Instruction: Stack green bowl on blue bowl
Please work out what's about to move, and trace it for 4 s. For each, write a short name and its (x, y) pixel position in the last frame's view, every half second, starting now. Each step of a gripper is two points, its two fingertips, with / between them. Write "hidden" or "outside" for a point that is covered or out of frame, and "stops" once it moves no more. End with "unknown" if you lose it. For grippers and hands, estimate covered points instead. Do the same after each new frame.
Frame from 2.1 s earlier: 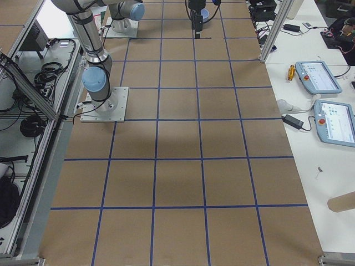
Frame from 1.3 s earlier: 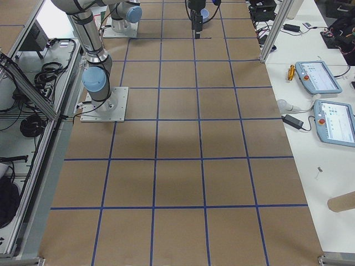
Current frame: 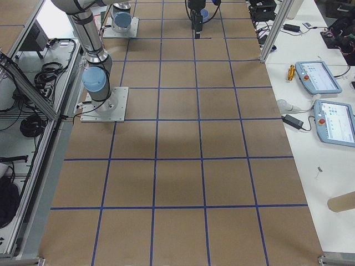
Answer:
green bowl: hidden hidden (205, 5) (205, 7) (204, 10) stops
robot's left gripper: outside (193, 4)/(192, 4) (191, 9)/(190, 9) (190, 10)/(189, 10) (193, 8)/(187, 11) (191, 2)/(187, 7) outside outside outside

